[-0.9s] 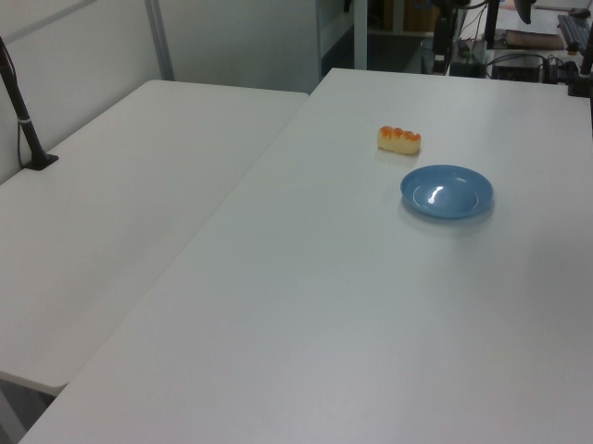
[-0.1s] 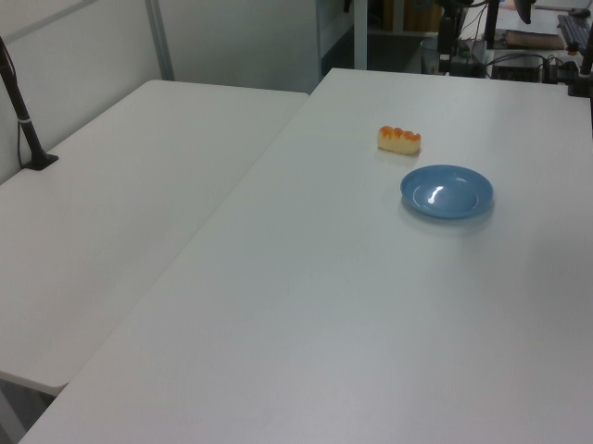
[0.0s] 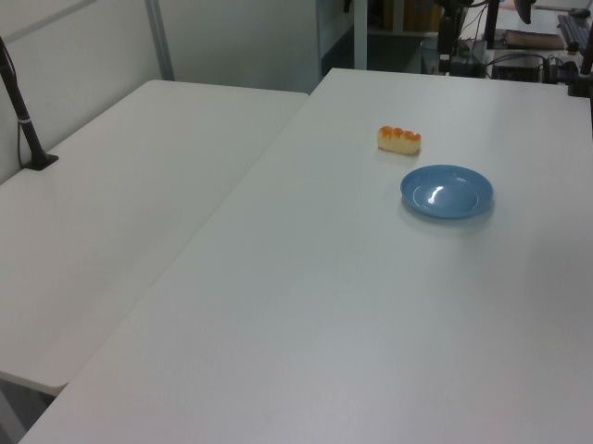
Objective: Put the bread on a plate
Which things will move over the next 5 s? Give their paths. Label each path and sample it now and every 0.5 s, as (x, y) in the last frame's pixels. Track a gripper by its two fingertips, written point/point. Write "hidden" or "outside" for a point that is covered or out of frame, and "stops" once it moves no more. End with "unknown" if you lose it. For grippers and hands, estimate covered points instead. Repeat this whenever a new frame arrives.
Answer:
bread loaf: (398, 141) (398, 141) (398, 141) (398, 141) (398, 141) (398, 141) (398, 141) (397, 140) (401, 127) (414, 115) (428, 141)
gripper: (451, 55)/(444, 70) (451, 55)/(444, 71) (452, 53)/(444, 69) (431, 79)/(423, 98) (435, 90)/(425, 109) (422, 117)/(410, 135) (413, 127)/(400, 144) (407, 137)/(398, 149) (405, 124)/(397, 134) (422, 113)/(415, 122) (436, 138)/(433, 148)

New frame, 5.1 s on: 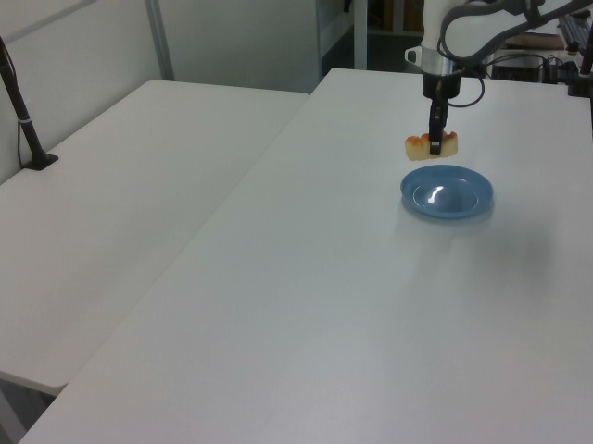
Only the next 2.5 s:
bread loaf: (431, 146) (439, 164) (447, 192) stops
gripper: (438, 142)/(436, 153) (445, 160)/(444, 172) (447, 165)/(445, 185) (443, 152)/(439, 172) (427, 96)/(421, 114) (441, 49)/(432, 65)

